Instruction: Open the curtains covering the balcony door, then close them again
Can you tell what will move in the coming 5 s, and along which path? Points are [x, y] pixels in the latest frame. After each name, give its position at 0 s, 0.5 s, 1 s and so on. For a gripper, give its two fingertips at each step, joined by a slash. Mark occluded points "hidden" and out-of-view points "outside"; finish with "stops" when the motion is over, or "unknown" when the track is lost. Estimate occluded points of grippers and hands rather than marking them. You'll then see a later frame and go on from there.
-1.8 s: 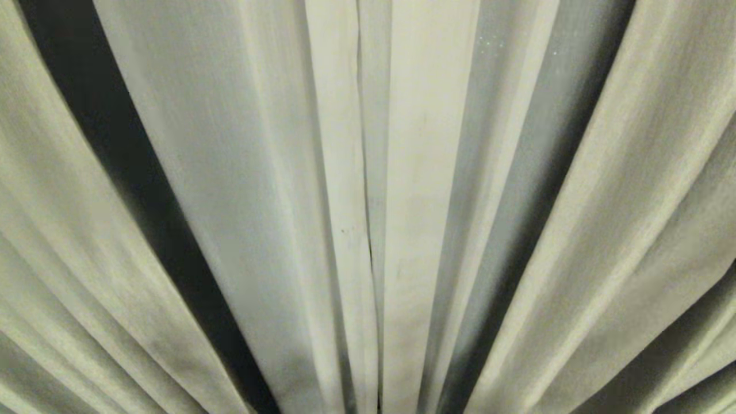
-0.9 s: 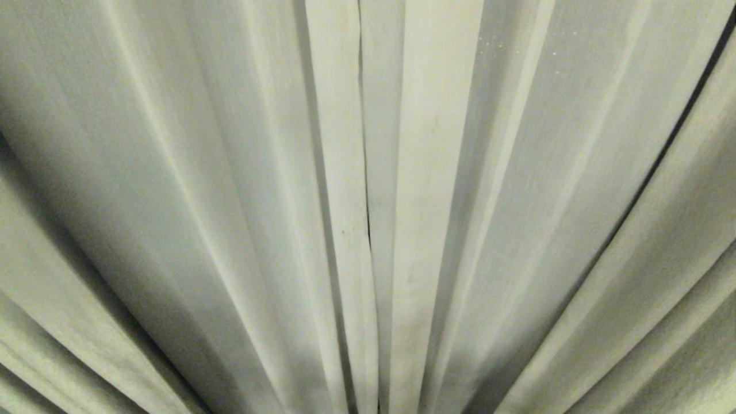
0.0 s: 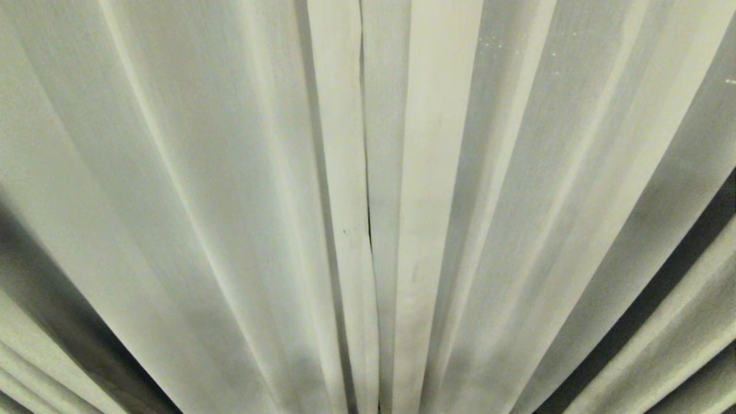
heavy beige drape: [41, 377] [30, 390] [24, 393] [19, 397] [24, 392] [23, 394] [15, 402] stops
heavy beige drape: [682, 350] [704, 386] [720, 398] [714, 396] [705, 391] [704, 390] hidden hidden hidden [729, 409] [725, 407]

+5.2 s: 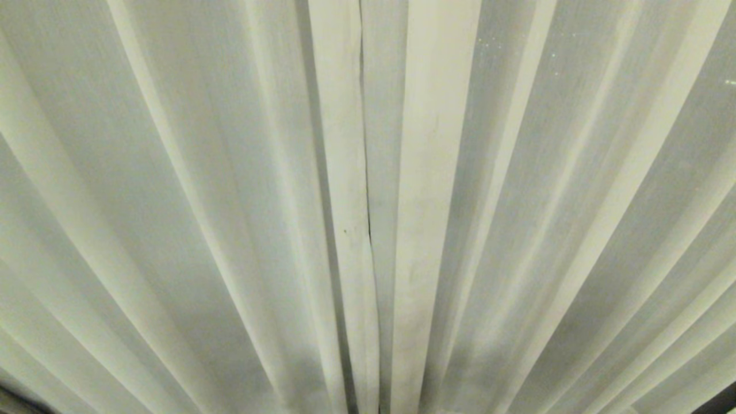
left gripper: outside outside outside outside [55, 208]/[57, 183] [186, 156]/[157, 129] [277, 119]/[227, 91] [308, 105]/[252, 78] [339, 91]/[276, 66] [328, 76]/[282, 58] [301, 61]/[282, 53]

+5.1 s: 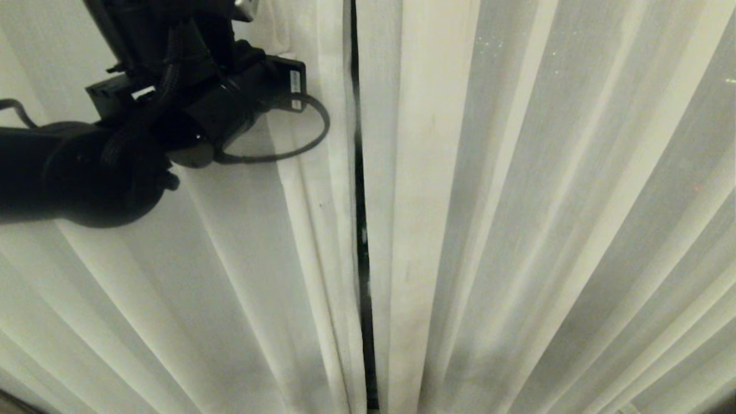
white sheer curtain: [181, 207] [173, 208] [159, 213] [132, 221] [117, 225] [112, 228] [118, 226] [125, 223] [135, 218] [146, 212] [159, 209]
white sheer curtain: [551, 205] [551, 205] [551, 205] [551, 205] [548, 205] [549, 206] [563, 209] [581, 213] [611, 225] [640, 237] [665, 262]
heavy beige drape: [14, 404] [14, 404] [14, 404] [14, 404] [14, 404] [14, 404] [15, 403] [17, 402] [24, 397] [30, 392] [37, 384]
left gripper: [294, 58]/[282, 52] [269, 52]/[257, 48] [214, 44]/[204, 41] [113, 48]/[105, 46] [73, 54]/[65, 53] [52, 62]/[44, 61] [45, 66]/[37, 65] [38, 70]/[31, 68] [31, 70]/[24, 69] stops

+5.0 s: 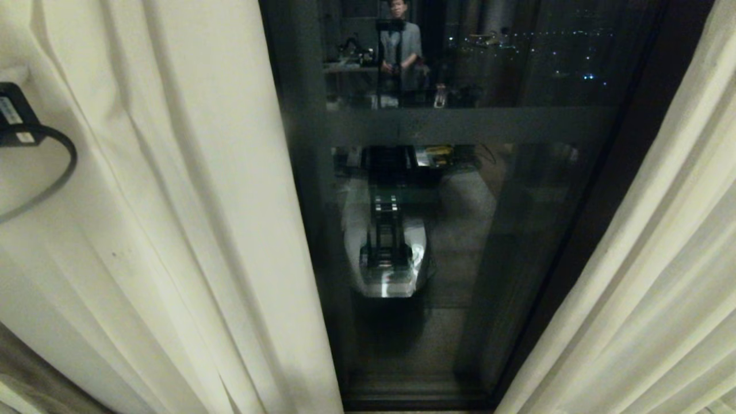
white sheer curtain: [159, 209] [167, 206] [158, 207] [148, 208] [137, 210] [121, 220] [102, 231] [79, 254] [62, 296] [64, 299] [70, 297]
white sheer curtain: [665, 262] [674, 302] [675, 312] [675, 320] stops
heavy beige drape: [37, 384] [43, 374] [45, 373] [45, 371] [45, 371] [39, 378] [28, 390] [17, 400] [12, 404] [14, 402] [18, 399]
left gripper: [26, 71]/[20, 70] [28, 73]/[21, 71] [19, 70]/[13, 68] [9, 66]/[6, 64] outside outside outside outside outside outside outside

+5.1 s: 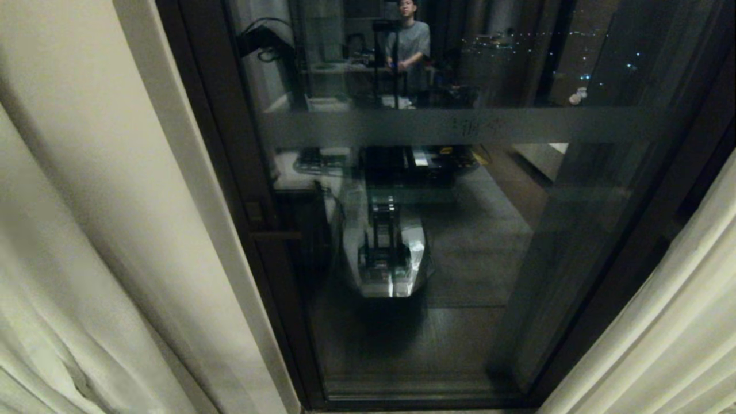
heavy beige drape: [18, 398] [29, 387] [30, 386] [29, 387] [20, 395] [16, 399] [22, 394] stops

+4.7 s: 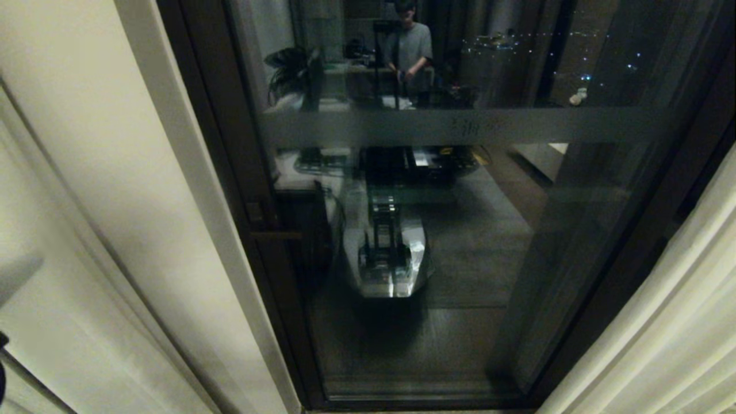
white sheer curtain: [70, 294] [70, 294] [70, 294] [70, 294] [70, 294] [70, 294] [70, 294] [69, 300] [64, 317] [57, 340] [50, 355]
white sheer curtain: [675, 325] [675, 325] [675, 325] [675, 325] [675, 325] [675, 325] [675, 325] [674, 318] [668, 292] [655, 256] [631, 234]
heavy beige drape: [23, 393] [23, 393] [23, 393] [23, 393] [23, 393] [23, 393] [23, 393] [21, 395] [15, 401] [7, 408] hidden

